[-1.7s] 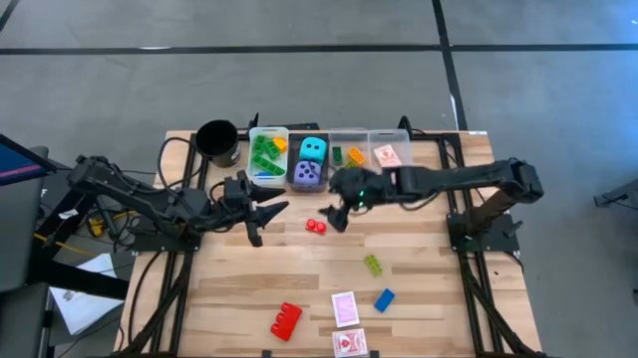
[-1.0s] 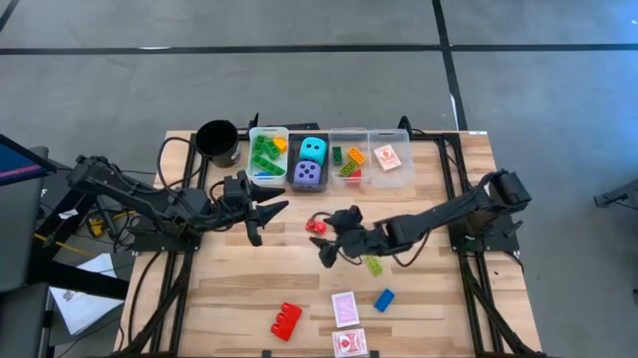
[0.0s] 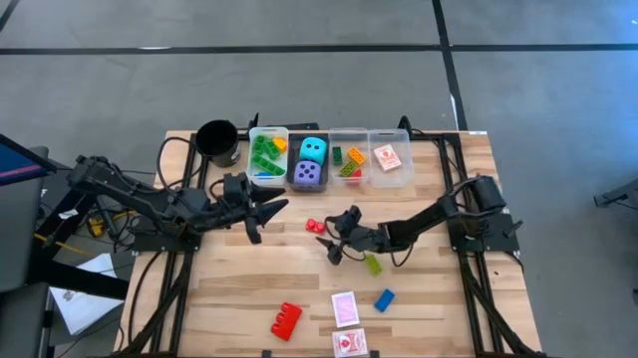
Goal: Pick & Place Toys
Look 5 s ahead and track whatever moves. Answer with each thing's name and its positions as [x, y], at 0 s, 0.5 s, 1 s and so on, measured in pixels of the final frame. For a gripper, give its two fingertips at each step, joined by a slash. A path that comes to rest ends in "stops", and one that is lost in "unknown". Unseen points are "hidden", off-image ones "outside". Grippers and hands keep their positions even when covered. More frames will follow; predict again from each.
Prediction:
small red toy brick: [316, 227] [316, 225] [317, 223] [317, 221] [331, 182] [336, 151] [308, 155] [287, 171] [289, 183] stops
robot's left gripper: [286, 190]/[289, 199] [286, 191]/[289, 199] [286, 192]/[289, 200] [285, 194]/[289, 203] [285, 194]/[289, 203] [285, 194]/[289, 203] [263, 167]/[268, 173] [265, 183]/[268, 181] [273, 183]/[273, 182] [286, 179]/[287, 176] [289, 179]/[289, 176]
robot's right gripper: [317, 236]/[327, 219] [314, 232]/[323, 214] [316, 232]/[322, 218] [319, 226]/[322, 219] [346, 172]/[353, 166] [335, 157]/[342, 152] [303, 162]/[308, 155] [288, 178]/[290, 167] [293, 191]/[294, 180] stops

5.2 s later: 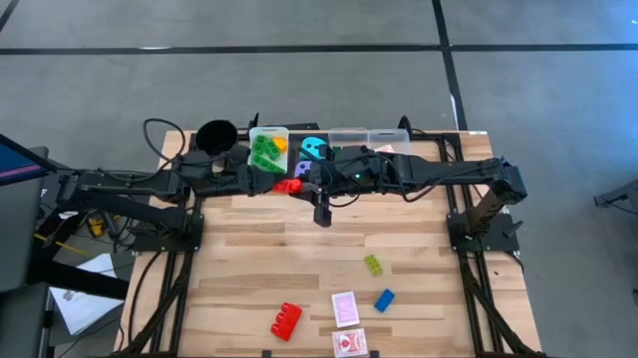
small red toy brick: [287, 186] [287, 185] [286, 186] [286, 186] [284, 176] [276, 166] [264, 162] [272, 161] [279, 160] stops
robot's left gripper: [292, 178]/[290, 175] [293, 181]/[291, 179] [293, 186]/[292, 184] [293, 186]/[292, 187] [292, 175]/[293, 176] [268, 143]/[275, 145] [255, 132]/[266, 134] [264, 142]/[275, 146] [291, 194]/[291, 204] [305, 240]/[310, 256] [316, 308]/[325, 327]
robot's right gripper: [291, 195]/[292, 184] [290, 193]/[292, 182] [291, 192]/[292, 181] [290, 192]/[292, 179] [296, 181]/[300, 164] [305, 191]/[309, 173] [315, 196]/[319, 180] [330, 208]/[335, 193] [344, 245]/[352, 232] [360, 256]/[364, 240] [365, 267]/[366, 250]

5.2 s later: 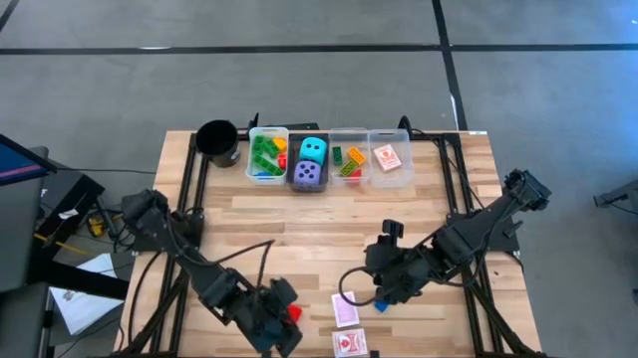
large red toy brick: [286, 321] [286, 321] [286, 321] [286, 321] [286, 321] [291, 320] [295, 320] [305, 317] [334, 307] [363, 297] [403, 273]
robot's left gripper: [291, 319]/[302, 335] [275, 322]/[289, 336] [279, 315]/[294, 327] [277, 315]/[294, 330] [273, 324]/[296, 336] [277, 324]/[299, 334] [284, 319]/[300, 326] [295, 319]/[310, 328] [326, 326]/[337, 336] [351, 307]/[360, 317] [383, 252]/[386, 257]
robot's right gripper: [362, 269]/[364, 252] [358, 270]/[361, 253] [358, 269]/[361, 253] [359, 268]/[362, 252] [359, 268]/[362, 252] [359, 268]/[362, 252] [359, 268]/[362, 252] [359, 268]/[362, 252] [359, 268]/[363, 251] [374, 271]/[378, 253] [401, 266]/[405, 248]

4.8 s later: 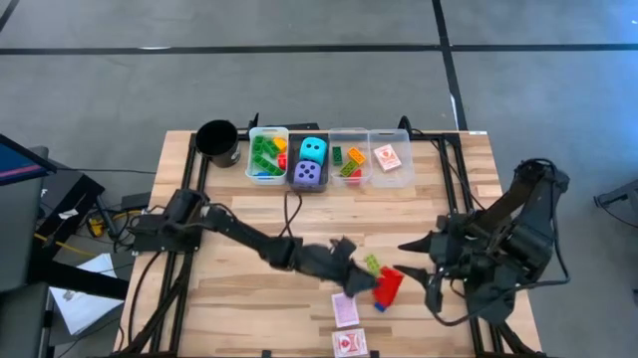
large red toy brick: [387, 286] [427, 254] [431, 250] hidden hidden hidden hidden hidden hidden [418, 246] [420, 246]
robot's left gripper: [375, 280]/[380, 287] [370, 221]/[372, 226] [349, 179]/[350, 187] [341, 172]/[343, 181] stops
robot's right gripper: [394, 266]/[397, 248] [414, 273]/[417, 256] [417, 253]/[428, 244] [425, 249]/[438, 244] [422, 257]/[434, 251] [424, 254]/[433, 247] [428, 253]/[433, 248] [423, 252]/[428, 248] [423, 255]/[423, 255] [407, 255]/[408, 254] [416, 249]/[417, 232]

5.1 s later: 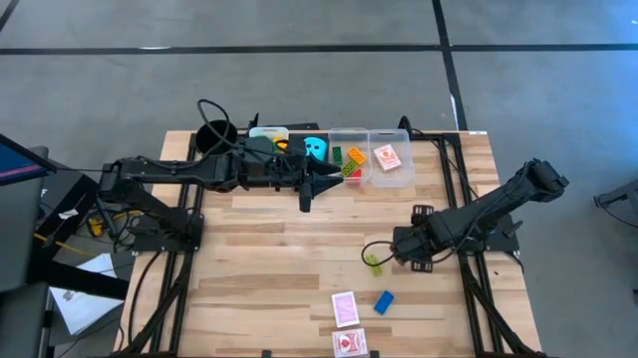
large red toy brick: [420, 246] hidden [419, 246] [419, 246] [417, 246] [414, 248] [406, 253] [360, 233] [323, 201] [303, 186] [302, 194]
robot's left gripper: [341, 170]/[343, 179] [341, 172]/[344, 181] [341, 173]/[344, 182] [341, 173]/[344, 182] [341, 174]/[343, 183] [341, 178]/[343, 187] [341, 178]/[343, 187] [331, 149]/[334, 157] [264, 116]/[269, 124] [260, 157]/[264, 164] [285, 165]/[292, 175]
robot's right gripper: [414, 250]/[415, 229] [416, 257]/[409, 233] [416, 251]/[407, 228] [421, 253]/[412, 231] [415, 255]/[406, 233] [419, 255]/[412, 235] [405, 258]/[404, 242] [366, 245]/[370, 228] [318, 208]/[328, 194] [297, 192]/[304, 178] [296, 200]/[300, 186]

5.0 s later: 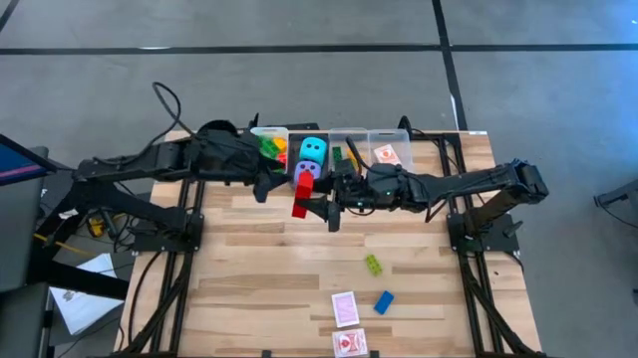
large red toy brick: [302, 194] [302, 197] [302, 197] [302, 198] [302, 198] [302, 198] [295, 187] [278, 157] [261, 126] [266, 136] [271, 145]
robot's left gripper: [285, 165]/[292, 175] [287, 155]/[296, 168] [295, 167]/[301, 179] [305, 168]/[308, 180] [309, 178]/[311, 193] [313, 180]/[316, 194] [316, 180]/[317, 194] [304, 172]/[306, 187] [268, 127]/[279, 138] [260, 114]/[274, 123] [269, 134]/[283, 142]
robot's right gripper: [296, 200]/[300, 186] [296, 203]/[300, 188] [296, 203]/[300, 189] [296, 206]/[299, 192] [296, 204]/[299, 190] [296, 205]/[299, 191] [296, 206]/[299, 189] [296, 208]/[299, 190] [297, 220]/[301, 202] [303, 231]/[312, 214] [346, 260]/[359, 241]

